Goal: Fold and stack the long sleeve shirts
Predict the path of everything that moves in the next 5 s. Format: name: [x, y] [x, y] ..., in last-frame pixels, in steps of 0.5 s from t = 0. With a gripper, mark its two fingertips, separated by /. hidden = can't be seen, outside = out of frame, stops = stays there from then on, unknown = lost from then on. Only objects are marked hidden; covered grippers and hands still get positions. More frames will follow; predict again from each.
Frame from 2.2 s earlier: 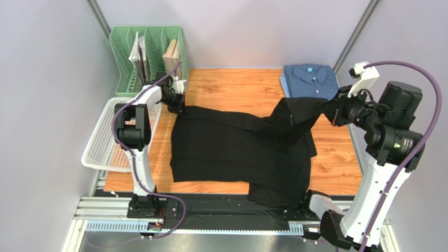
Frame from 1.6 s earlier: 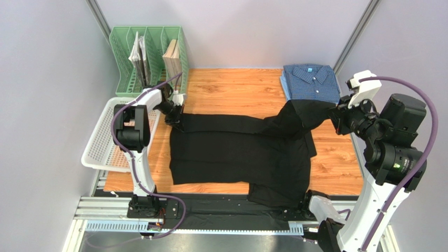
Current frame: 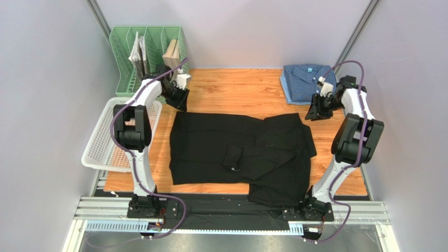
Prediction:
robot's left gripper: [181, 108]/[187, 111] [182, 108]/[186, 110] [182, 113]/[184, 113] [181, 114]/[181, 114] [180, 103]/[188, 109] [184, 109]/[194, 121] [194, 128]/[203, 140] [238, 148]/[245, 165] [238, 153]/[243, 163] [229, 143]/[229, 143] [204, 127]/[204, 127]
robot's right gripper: [306, 119]/[311, 119] [299, 119]/[303, 120] [299, 118]/[299, 118] [307, 120]/[307, 120] [301, 110]/[314, 110] [251, 146]/[257, 138] [243, 149]/[248, 143] [266, 135]/[272, 135] [275, 137]/[281, 138] [275, 137]/[283, 137] [276, 129]/[285, 129]

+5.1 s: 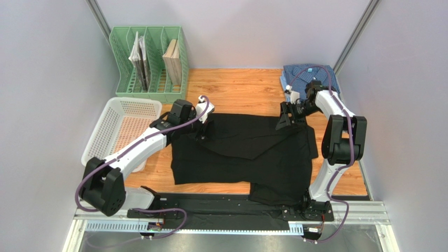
robot's left gripper: [203, 131]/[203, 131] [206, 127]/[206, 127] [200, 120]/[200, 120] [186, 104]/[194, 111] [203, 109]/[208, 116] [203, 110]/[204, 110] [201, 103]/[205, 107] [200, 123]/[205, 127] [193, 142]/[198, 145] [192, 141]/[198, 145] [191, 132]/[197, 135]
robot's right gripper: [277, 129]/[285, 129] [280, 131]/[288, 131] [282, 130]/[290, 129] [283, 118]/[290, 117] [274, 118]/[279, 116] [279, 113]/[280, 112] [267, 105]/[270, 104] [247, 119]/[249, 118] [248, 113]/[254, 112] [286, 124]/[292, 122] [289, 122]/[295, 120]

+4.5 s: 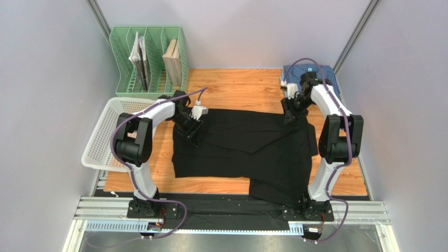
black long sleeve shirt: [248, 150] [248, 149] [248, 148] [249, 148] [249, 148] [249, 148] [249, 148] [248, 147] [247, 144] [246, 143] [245, 140]
robot's left gripper: [192, 141]/[198, 145] [191, 132]/[197, 135] [186, 140]/[190, 147] [182, 163]/[182, 173] [182, 157]/[184, 167] [181, 150]/[184, 159] [180, 150]/[184, 159] [182, 155]/[184, 163] [184, 169]/[183, 177] [185, 174]/[184, 175] [184, 158]/[184, 158]
robot's right gripper: [286, 124]/[292, 122] [289, 122]/[295, 120] [299, 140]/[307, 134] [295, 186]/[298, 175] [291, 190]/[293, 180] [290, 190]/[292, 181] [288, 190]/[288, 186] [284, 181]/[284, 181] [286, 165]/[286, 165] [286, 162]/[286, 162] [286, 148]/[286, 148]

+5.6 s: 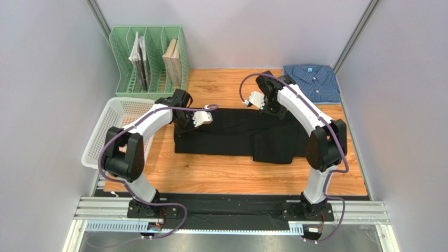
black long sleeve shirt: [246, 134] [246, 135] [246, 135] [246, 135] [246, 135] [246, 135] [246, 135] [247, 139] [246, 143] [246, 148] [246, 149]
robot's left gripper: [187, 134]/[187, 135] [184, 129]/[187, 136] [192, 138]/[197, 147] [196, 138]/[200, 147] [227, 144]/[230, 154] [252, 153]/[254, 160] [257, 160]/[259, 164] [261, 164]/[261, 164] [274, 154]/[274, 154] [261, 136]/[264, 134] [254, 163]/[259, 165]
robot's right gripper: [282, 120]/[283, 116] [307, 122]/[313, 118] [286, 147]/[296, 149] [283, 149]/[297, 157] [284, 140]/[297, 147] [291, 136]/[300, 141] [293, 138]/[300, 142] [295, 140]/[301, 144] [296, 139]/[302, 142] [298, 133]/[304, 136] [304, 140]/[309, 142]

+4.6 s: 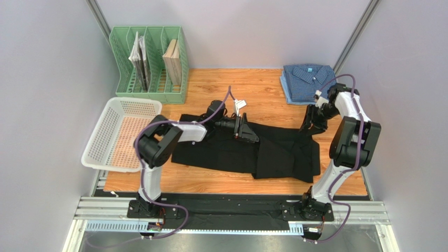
robot's left gripper: [255, 141]/[259, 140] [254, 167]/[260, 170] [265, 166]/[265, 166] [259, 135]/[260, 134] [232, 129]/[236, 131] [215, 146]/[219, 147] [206, 132]/[216, 138] [198, 118]/[210, 126] [189, 116]/[203, 120] [185, 116]/[199, 119] [183, 115]/[197, 119]
robot's right gripper: [300, 132]/[307, 135] [301, 142]/[307, 144] [299, 142]/[304, 144] [301, 127]/[306, 128] [304, 127]/[309, 128] [297, 141]/[301, 141] [299, 120]/[307, 119] [261, 165]/[265, 158] [250, 171]/[255, 162] [256, 164]/[256, 164] [277, 106]/[277, 106]

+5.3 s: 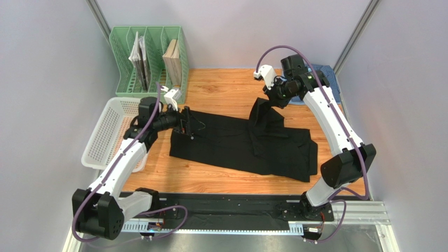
robot's left gripper: [193, 121]/[205, 125] [235, 119]/[245, 129] [245, 118]/[249, 121] [253, 108]/[253, 108] [259, 78]/[259, 78] [249, 108]/[249, 108] [217, 128]/[217, 128] [197, 132]/[197, 132] [191, 132]/[191, 132] [179, 119]/[188, 124] [176, 137]/[183, 142]
robot's right gripper: [272, 105]/[272, 105] [262, 118]/[262, 118] [260, 119]/[260, 119] [261, 108]/[272, 98] [295, 106]/[303, 106] [291, 126]/[297, 127] [293, 135]/[297, 135] [294, 141]/[298, 141] [294, 144]/[298, 145] [286, 149]/[290, 148] [299, 161]/[303, 158]

